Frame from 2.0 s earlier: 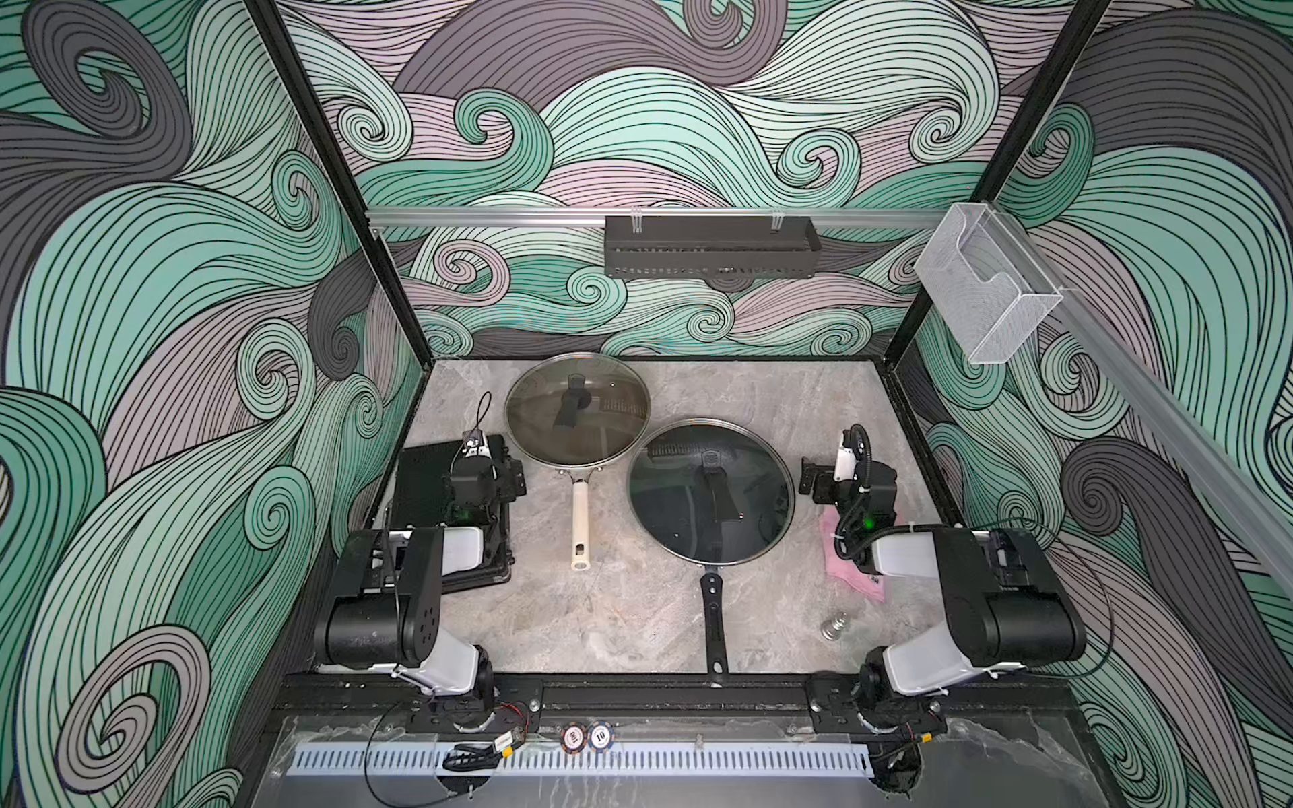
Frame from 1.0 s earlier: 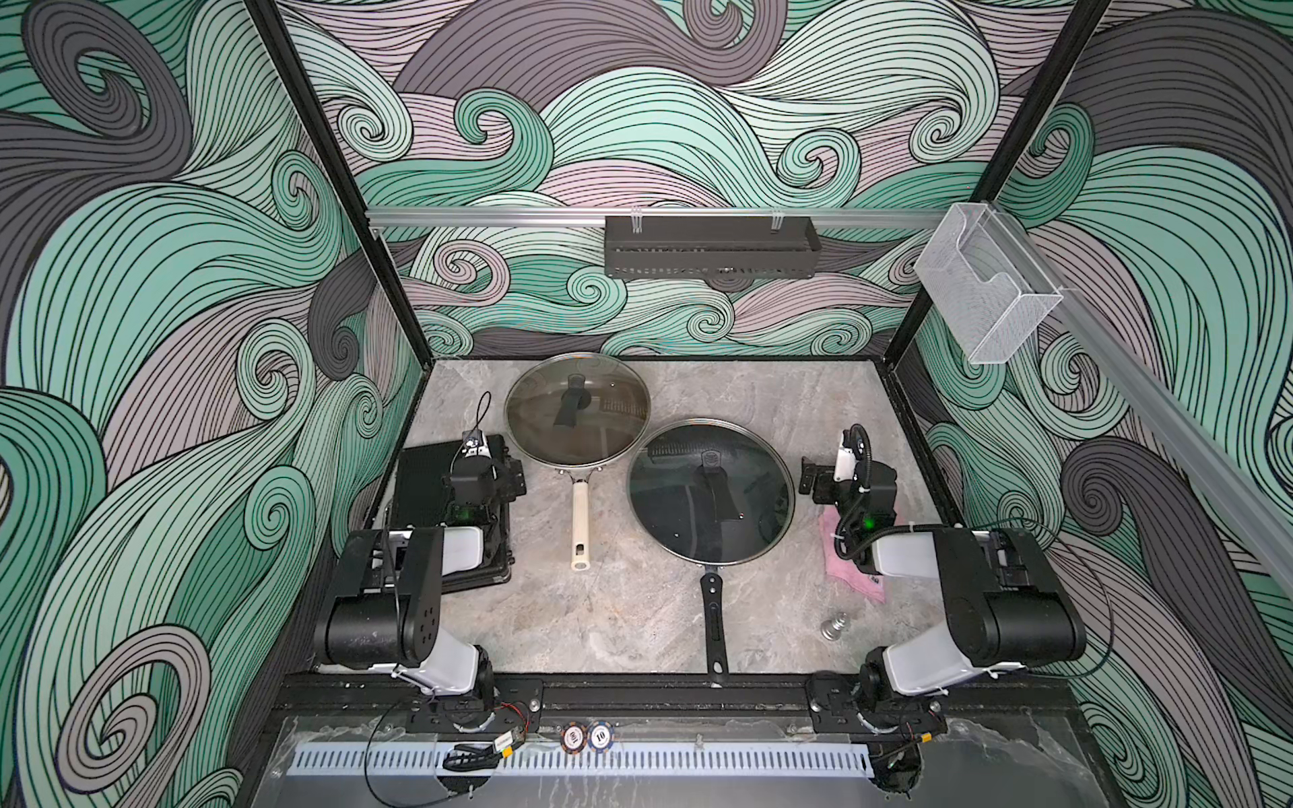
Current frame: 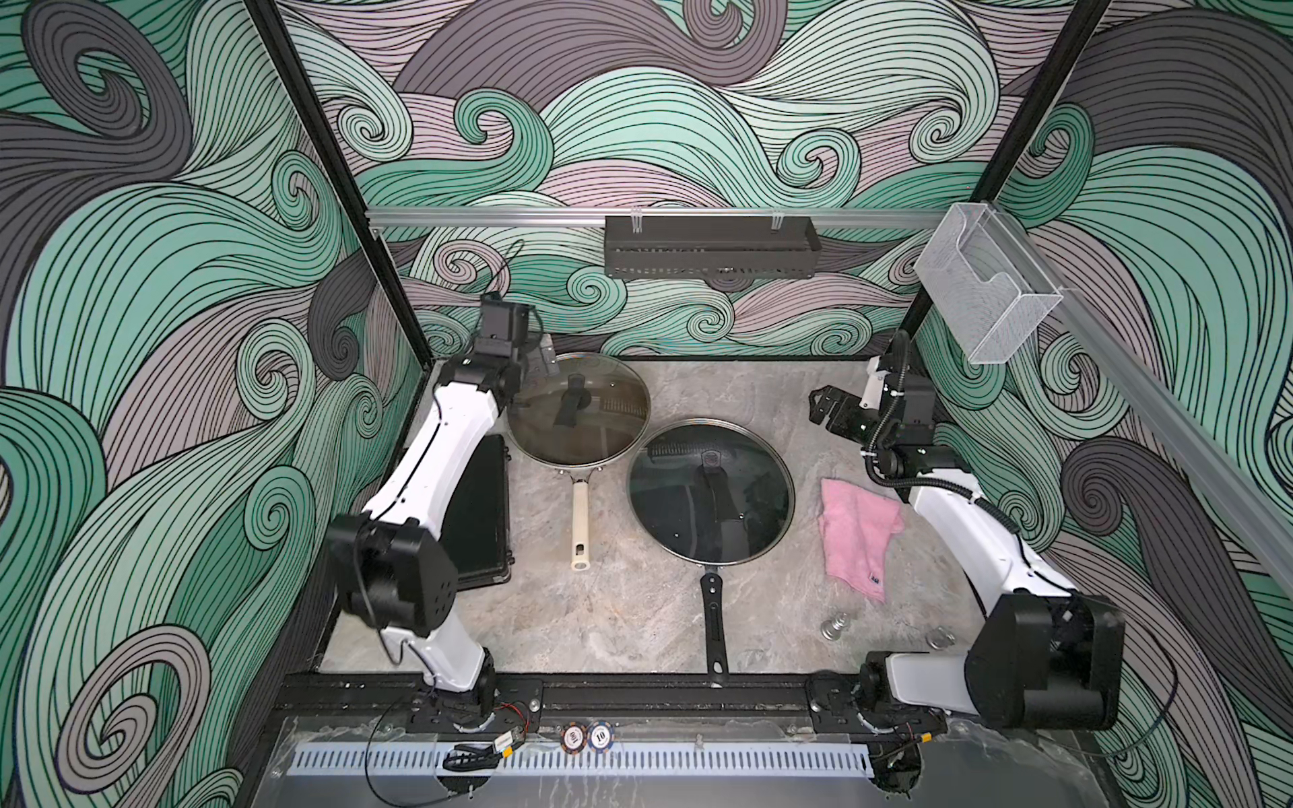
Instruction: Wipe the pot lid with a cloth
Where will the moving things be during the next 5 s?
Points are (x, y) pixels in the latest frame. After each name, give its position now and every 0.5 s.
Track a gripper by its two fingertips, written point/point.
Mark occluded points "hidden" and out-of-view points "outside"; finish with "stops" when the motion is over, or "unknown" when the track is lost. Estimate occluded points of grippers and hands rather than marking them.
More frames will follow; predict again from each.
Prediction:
smaller glass lid: (578, 408) (578, 408) (577, 408) (576, 408) (575, 400) (572, 369) (584, 334) (619, 317) (645, 324) (645, 333) (641, 306)
pink cloth: (859, 535) (859, 535) (859, 535) (859, 535) (859, 536) (850, 517) (808, 405) (727, 313) (684, 285) (667, 306) (655, 356)
robot's left gripper: (492, 366)/(542, 354) (548, 402)/(590, 410) (554, 413)/(578, 415) (562, 415)/(576, 416) (557, 402)/(571, 403) (544, 377)/(560, 377) (550, 355)/(562, 348) (592, 340)/(596, 333) (620, 352)/(622, 347) (622, 360)/(624, 353) (616, 330)/(618, 321)
robot's right gripper: (813, 394)/(856, 411) (798, 435)/(839, 454) (801, 477)/(842, 495) (806, 495)/(849, 511) (822, 503)/(868, 517) (830, 526)/(843, 529) (813, 404)/(814, 405) (716, 312)/(717, 313) (663, 274)/(663, 275) (652, 299)/(653, 299) (640, 362)/(640, 361)

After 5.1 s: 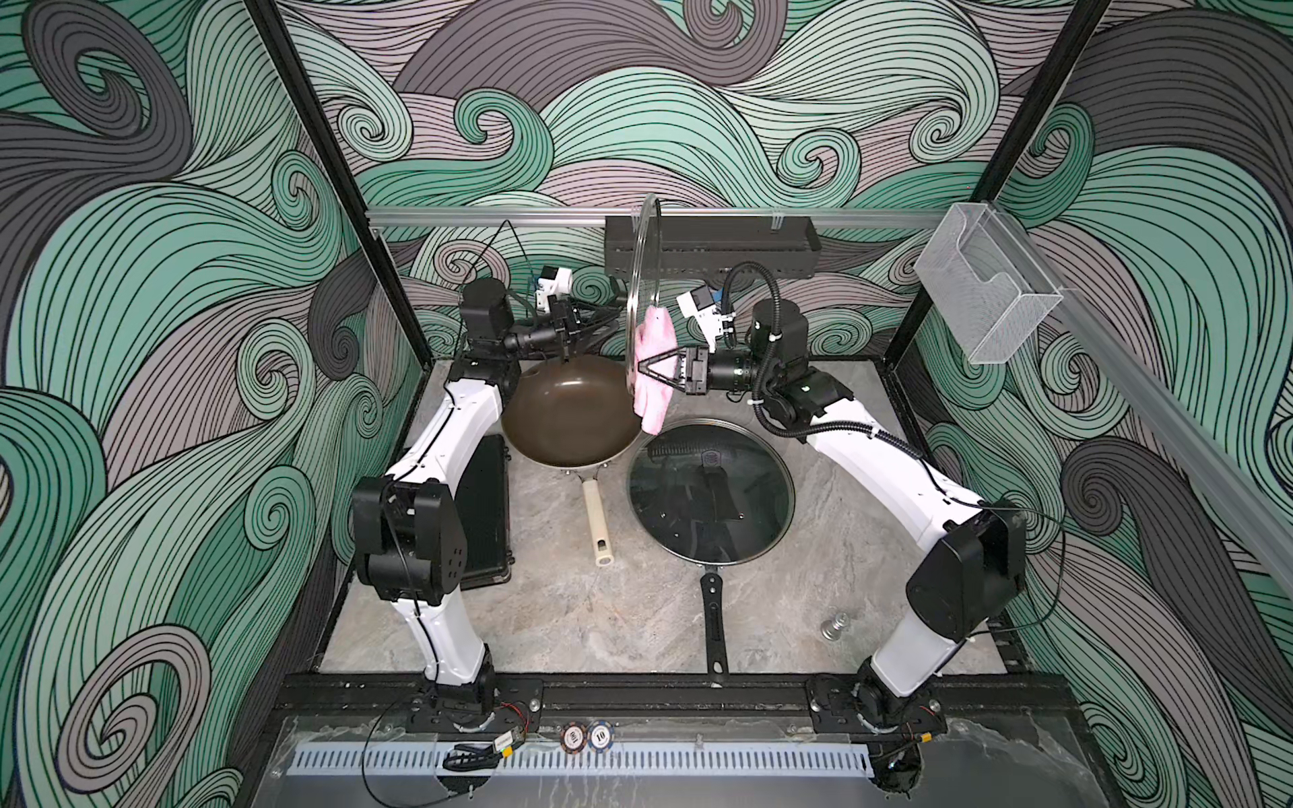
smaller glass lid: (640, 299) (649, 295) (650, 304) (652, 313) (655, 298) (660, 281) (669, 323) (643, 340) (626, 365) (626, 401) (646, 426)
pink cloth: (653, 368) (665, 335) (671, 315) (676, 295) (678, 308) (680, 328) (693, 295) (724, 312) (723, 342) (688, 370) (665, 362)
robot's left gripper: (617, 323)/(617, 313) (623, 322)/(623, 312) (626, 323)/(626, 313) (633, 361)/(634, 351) (632, 318)/(631, 308) (639, 311)/(637, 302) (645, 351)/(646, 343) (623, 358)/(628, 350) (583, 392)/(598, 389) (593, 407)/(608, 410) (616, 420)/(628, 429)
robot's right gripper: (640, 367)/(641, 367) (651, 335)/(651, 335) (650, 333)/(651, 333) (657, 275)/(657, 275) (663, 315)/(663, 315) (666, 323)/(667, 323) (678, 290)/(679, 291) (698, 311)/(698, 312) (715, 344)/(717, 345) (672, 363)/(673, 364) (654, 354)/(655, 355)

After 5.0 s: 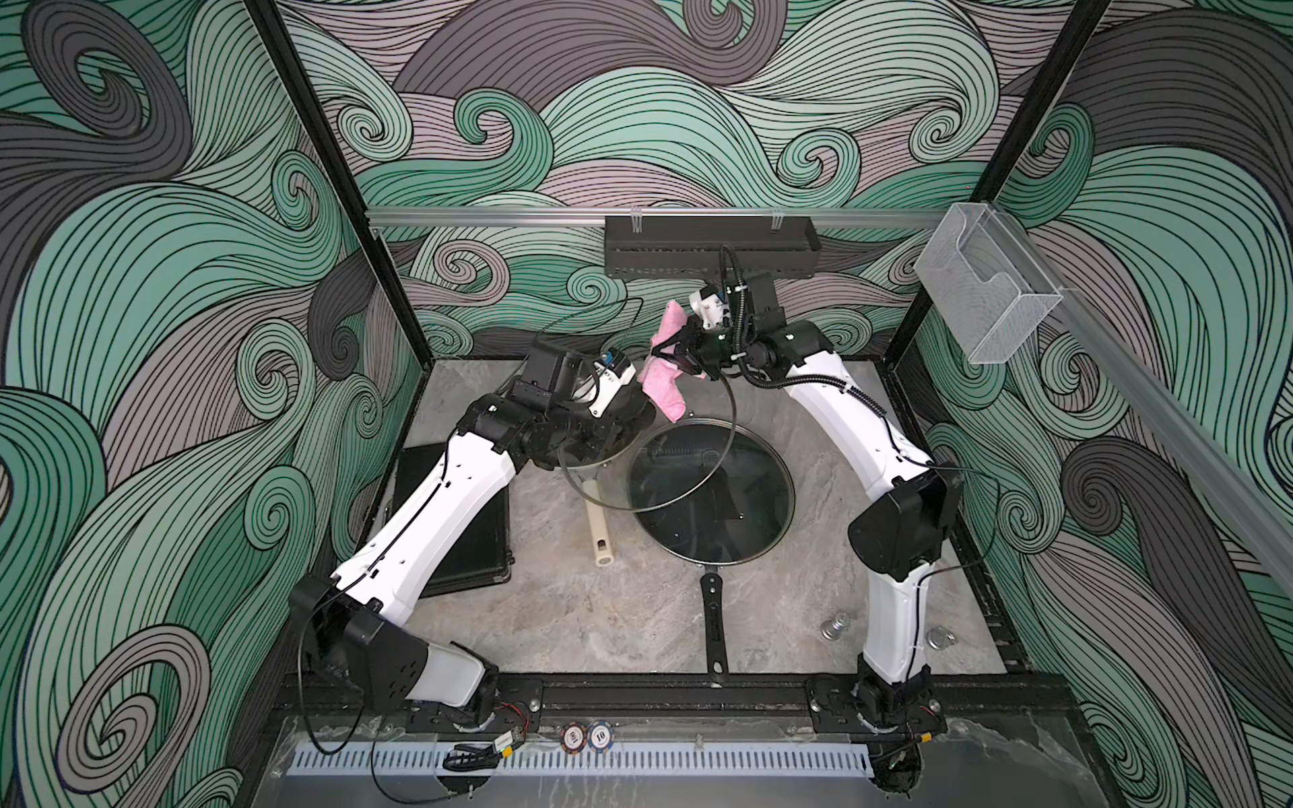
smaller glass lid: (646, 426) (661, 444) (646, 426) (623, 392) (603, 385) (595, 379) (595, 383) (615, 405) (640, 432) (663, 457) (665, 460)
pink cloth: (665, 362) (646, 366) (661, 367) (668, 385) (631, 399) (625, 415) (649, 381) (649, 372) (647, 375) (642, 392) (639, 398)
robot's left gripper: (616, 420)/(628, 429) (629, 429)/(639, 442) (617, 418)/(629, 429) (598, 388)/(614, 392) (579, 388)/(594, 379) (579, 390)/(588, 375) (582, 389)/(595, 378) (584, 401)/(601, 399) (616, 427)/(630, 437) (636, 440)/(646, 453) (639, 442)/(648, 456)
robot's right gripper: (654, 354)/(655, 355) (634, 361)/(635, 362) (660, 367)/(661, 368) (666, 377)/(668, 378) (621, 393)/(623, 394) (611, 406)/(613, 407) (646, 370)/(648, 371) (646, 361)/(647, 362) (639, 373)/(640, 374) (629, 395)/(631, 395) (619, 410)/(620, 410)

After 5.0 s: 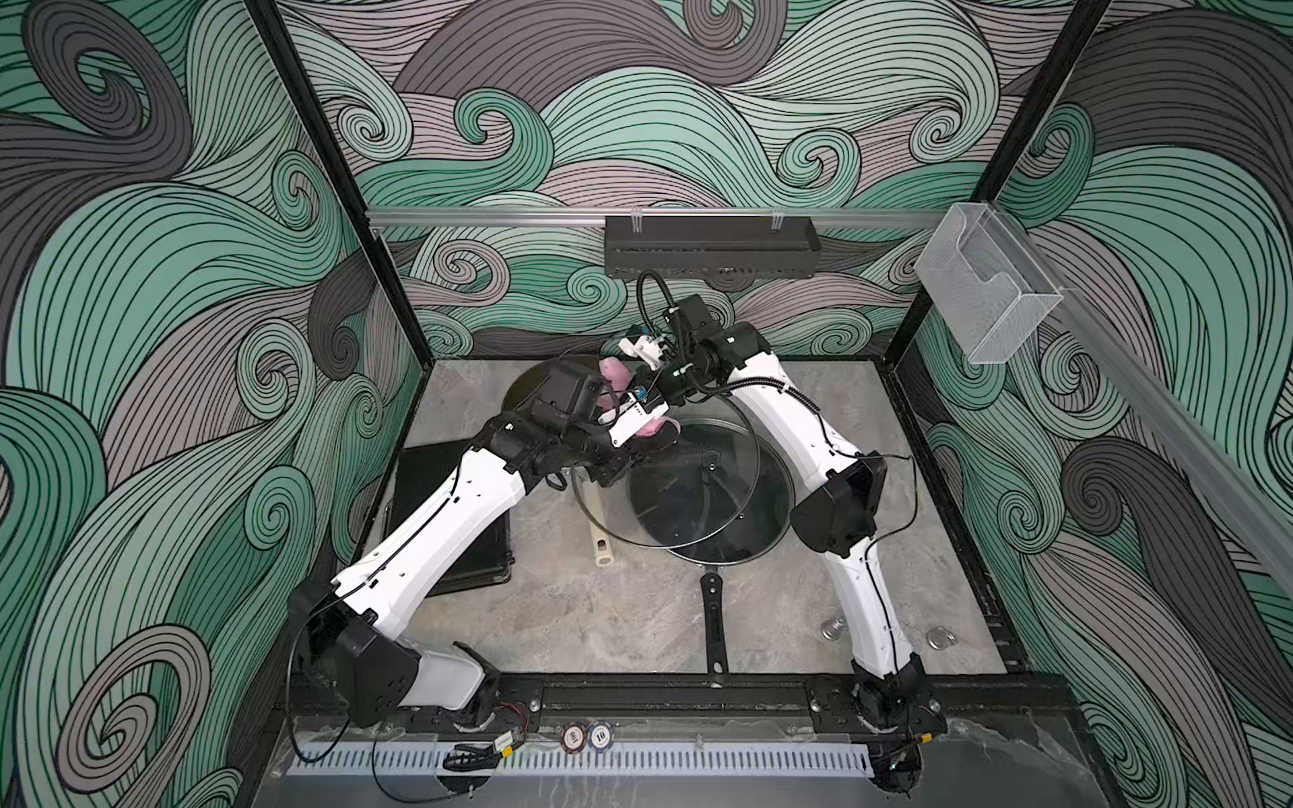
smaller glass lid: (667, 461) (646, 445) (628, 416) (606, 402) (598, 394) (602, 400) (619, 427) (623, 429) (614, 418) (601, 397) (595, 384)
pink cloth: (636, 398) (682, 398) (683, 402) (644, 416) (638, 417) (659, 396) (660, 385) (661, 386) (667, 393) (657, 412) (635, 427)
robot's left gripper: (639, 442)/(649, 456) (626, 432)/(637, 445) (610, 405)/(626, 411) (592, 394)/(609, 390) (579, 393)/(595, 385) (578, 392)/(595, 388) (600, 414)/(617, 414) (610, 419)/(627, 422) (596, 401)/(614, 403) (586, 383)/(602, 376) (574, 382)/(586, 369)
robot's right gripper: (618, 410)/(619, 410) (673, 389)/(675, 389) (679, 395)/(681, 395) (633, 401)/(635, 401) (620, 401)/(622, 402) (656, 384)/(658, 384) (653, 376)/(655, 376) (641, 377)/(643, 377) (666, 382)/(668, 382) (639, 407)/(641, 408) (620, 411)/(622, 412)

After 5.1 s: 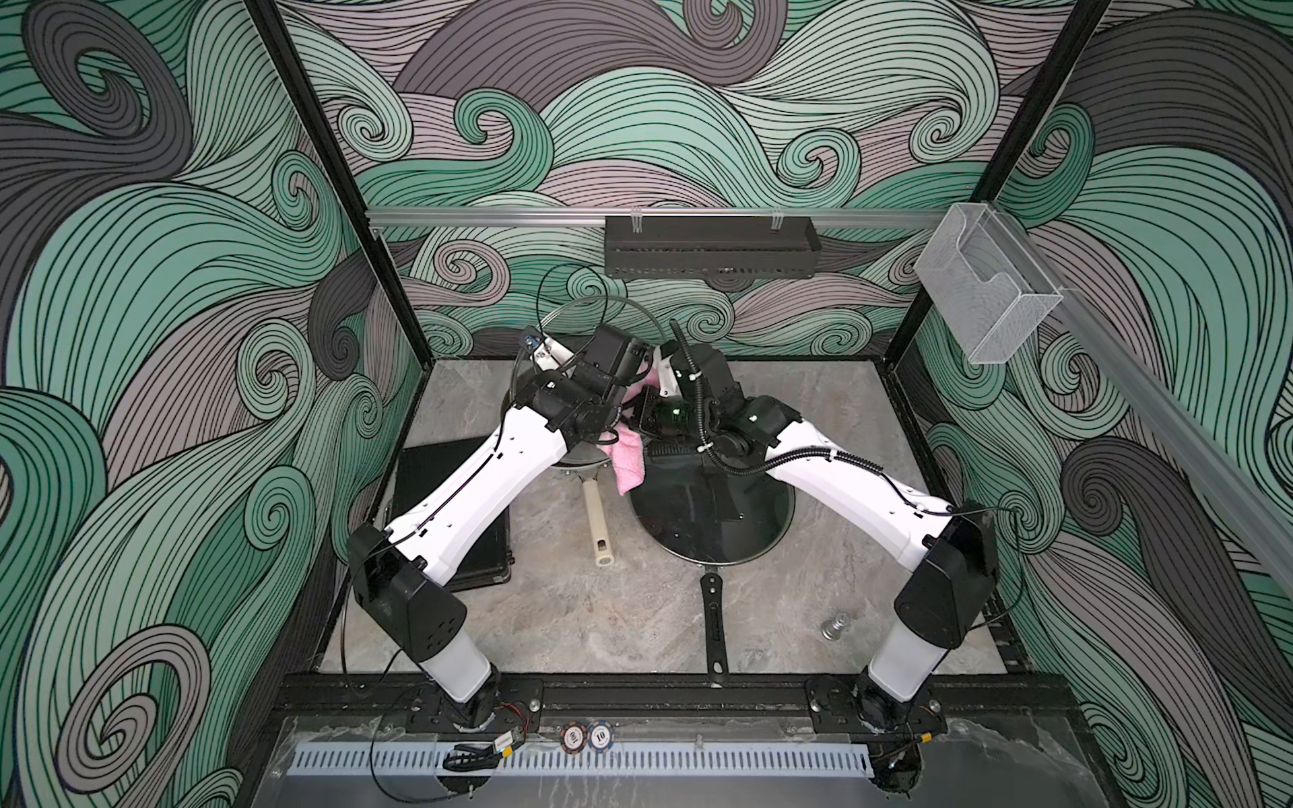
smaller glass lid: (594, 382) (596, 397) (602, 418) (584, 414) (573, 409) stops
pink cloth: (630, 430) (647, 407) (667, 380) (733, 392) (796, 440) (826, 490) (829, 505) stops
robot's left gripper: (573, 378)/(585, 365) (582, 388)/(597, 380) (587, 402)/(605, 402) (576, 401)/(593, 402) (570, 394)/(585, 393) stops
robot's right gripper: (618, 412)/(619, 413) (648, 369)/(649, 370) (660, 372)/(662, 372) (709, 368)/(711, 369) (805, 434)/(807, 435) (828, 480)/(830, 481) (821, 497)/(823, 498) (818, 496)/(820, 497) (818, 497)/(820, 498) (813, 506)/(827, 511) (809, 482)/(857, 498)

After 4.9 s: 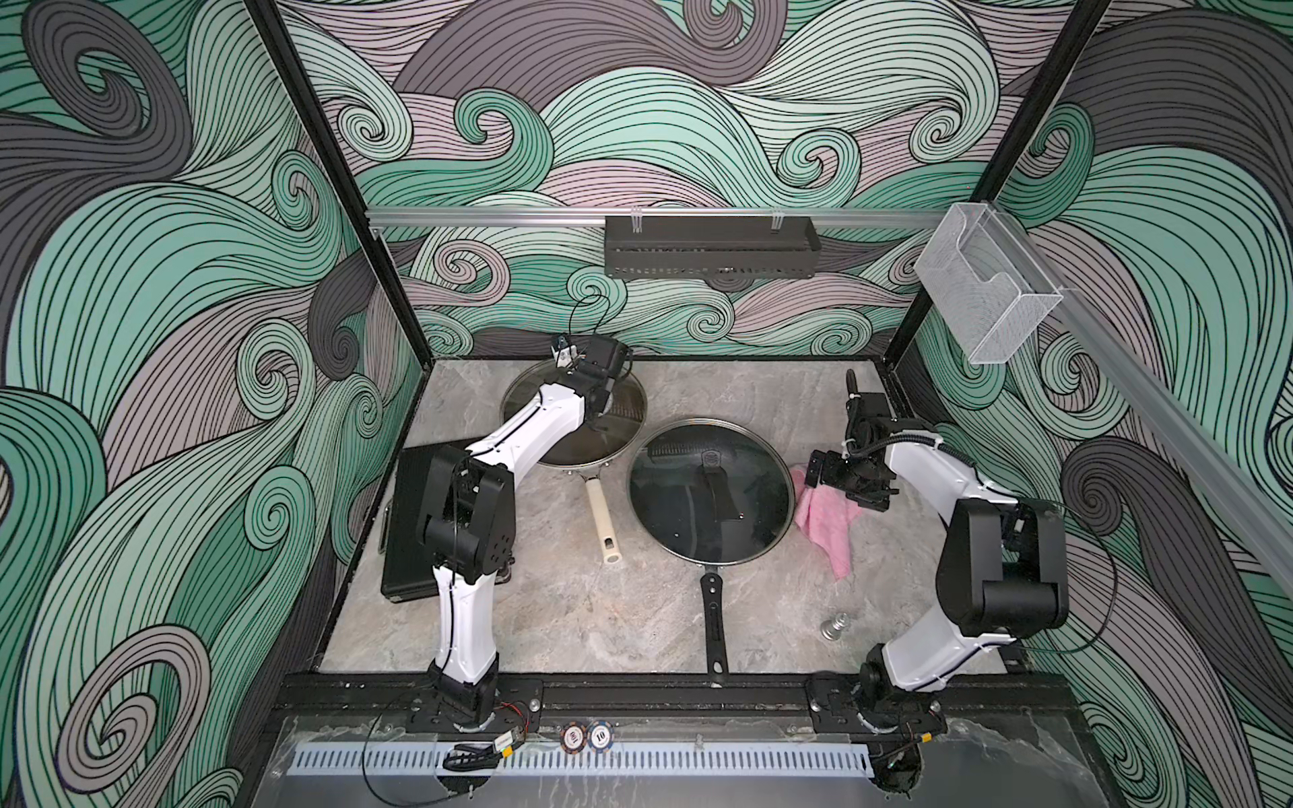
pink cloth: (828, 513) (830, 513) (830, 511) (830, 509) (830, 509) (830, 509) (830, 509) (830, 509) (829, 509) (831, 483) (848, 410)
larger glass lid: (711, 491) (711, 491) (711, 491) (711, 491) (711, 491) (711, 491) (711, 491) (711, 490) (710, 469) (708, 406) (711, 382)
robot's left gripper: (567, 397)/(580, 391) (550, 406)/(590, 387) (549, 385)/(594, 370) (641, 376)/(694, 379) (677, 459)/(729, 467) (694, 488)/(740, 499) (703, 488)/(727, 494) (701, 486)/(715, 490) (699, 470)/(714, 473) (689, 409)/(706, 411) (682, 378)/(693, 374)
robot's right gripper: (808, 486)/(856, 502) (815, 466)/(863, 483) (819, 453)/(867, 470) (830, 455)/(876, 479) (831, 464)/(876, 489) (829, 468)/(874, 493) (832, 475)/(877, 500) (824, 494)/(868, 520) (810, 490)/(848, 510) (833, 490)/(834, 490) (826, 377)/(826, 377)

